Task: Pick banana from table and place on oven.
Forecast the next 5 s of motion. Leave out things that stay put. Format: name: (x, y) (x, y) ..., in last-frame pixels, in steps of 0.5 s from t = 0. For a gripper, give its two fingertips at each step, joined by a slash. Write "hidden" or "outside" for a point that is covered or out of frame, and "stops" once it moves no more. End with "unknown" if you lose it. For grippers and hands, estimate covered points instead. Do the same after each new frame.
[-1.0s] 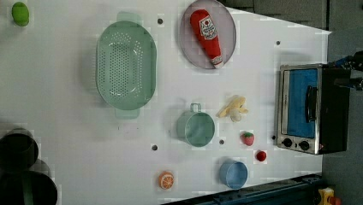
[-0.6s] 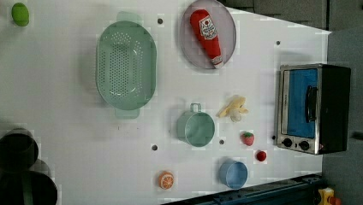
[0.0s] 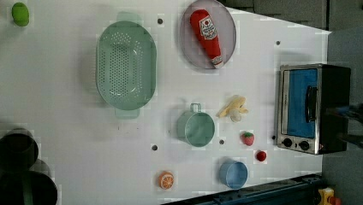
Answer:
peeled plush banana: (234, 108) (234, 108) (234, 108) (235, 106) (236, 105) (239, 103) (279, 100) (320, 96) (355, 95) (357, 101) (359, 108)
black robot gripper: (325, 111)/(337, 136) (267, 106)/(281, 126) (246, 102)/(260, 119) (239, 104)/(251, 117) (232, 105)/(242, 115) (227, 107)/(235, 113) (269, 103)/(275, 110) (310, 98)/(315, 106) (345, 96)/(350, 104) (346, 103)/(351, 110) (348, 110)/(353, 116)

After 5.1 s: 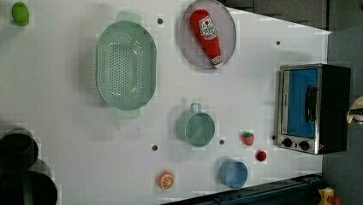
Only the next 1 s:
peeled plush banana: (360, 110) (352, 112) (342, 113)
black robot gripper: (349, 112)/(353, 117) (343, 108)/(350, 121) (351, 96)/(360, 128)

